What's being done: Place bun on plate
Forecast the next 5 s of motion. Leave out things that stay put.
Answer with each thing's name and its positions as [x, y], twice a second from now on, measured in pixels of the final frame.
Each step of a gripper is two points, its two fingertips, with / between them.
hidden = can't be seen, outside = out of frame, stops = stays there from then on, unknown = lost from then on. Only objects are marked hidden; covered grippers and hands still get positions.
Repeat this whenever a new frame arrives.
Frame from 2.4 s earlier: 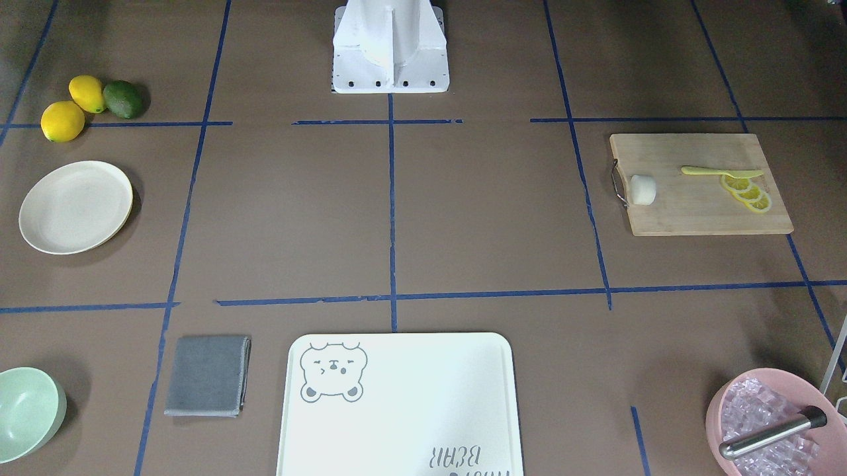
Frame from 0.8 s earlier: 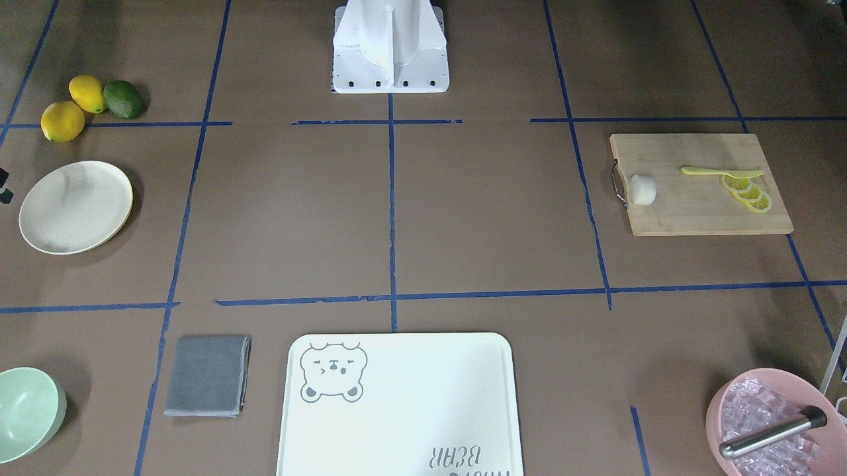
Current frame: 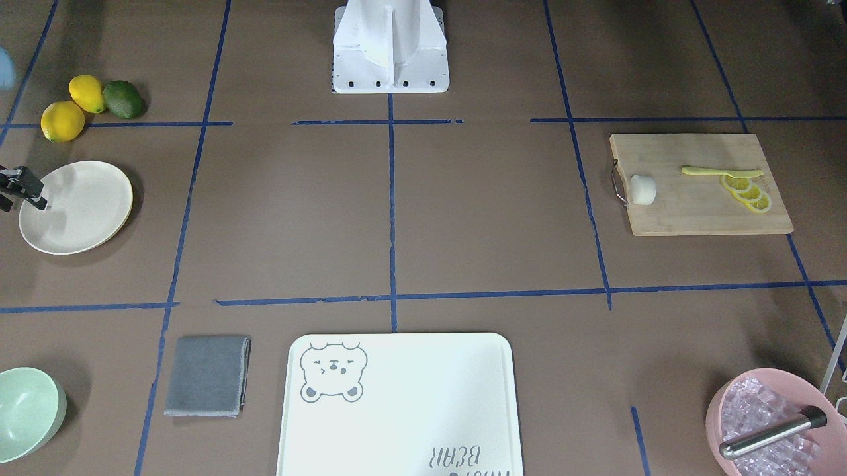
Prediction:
round white plate: [75, 208] [77, 204] [101, 206] [175, 216] [247, 223] [315, 220] [382, 217] [394, 217] stops
robot's left gripper: outside outside outside outside outside outside outside outside outside/[808, 171] [743, 164]/[695, 168] [696, 185]/[653, 187]
robot's right gripper: [46, 205]/[6, 207] [35, 208]/[29, 209] [35, 202]/[31, 202] [80, 217]/[77, 218] [229, 224]/[227, 224] [337, 212]/[335, 212] [350, 211]/[347, 211] [357, 210]/[332, 211] [335, 209]/[291, 209] [265, 214]/[213, 220] [146, 216]/[89, 228]

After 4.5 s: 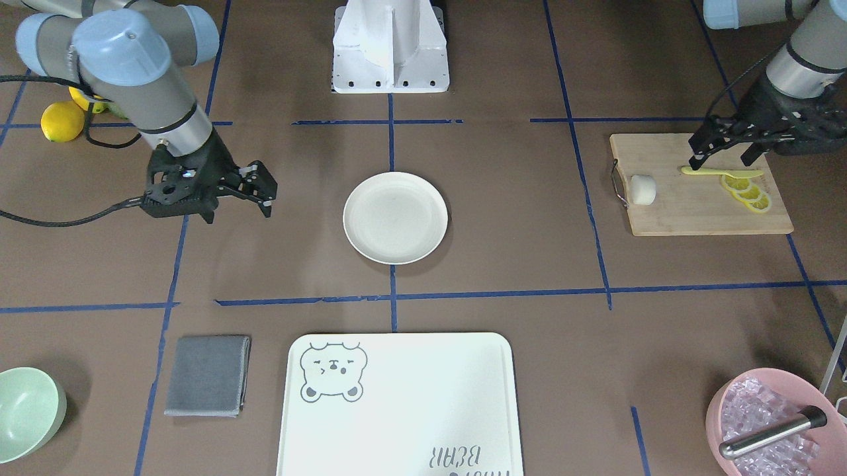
small white bun: [642, 189] [642, 189] [642, 189] [643, 189] [646, 190] [647, 190] [647, 188] [634, 164] [552, 163] [467, 180] [403, 202]
robot's left gripper: [744, 164]/[695, 167] [696, 184]/[653, 187] [676, 187]/[636, 189] [666, 184]/[627, 186] [662, 185]/[629, 187] [652, 188]/[636, 188] [652, 186]/[640, 187] [644, 156]/[634, 157] [563, 157]/[551, 158] [441, 172]/[430, 173] [402, 198]/[391, 199]
robot's right gripper: [266, 214]/[214, 220] [147, 216]/[90, 228] [60, 208]/outside [32, 204]/outside [29, 204]/outside [27, 204]/outside [21, 202]/outside outside outside outside outside

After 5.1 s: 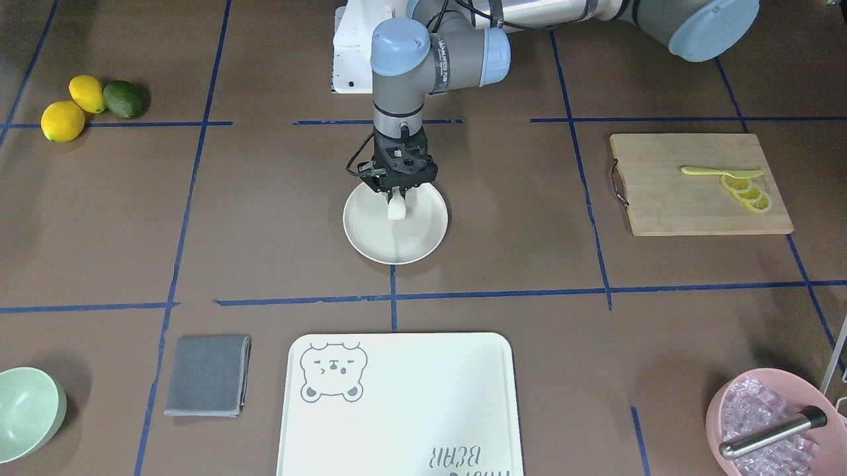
robot's left gripper: [401, 200]/[390, 202] [400, 208]/[389, 209] [412, 205]/[378, 209] [420, 198]/[375, 201] [504, 174]/[455, 174] [637, 179]/[583, 175] [808, 175]/[748, 168] outside outside outside outside

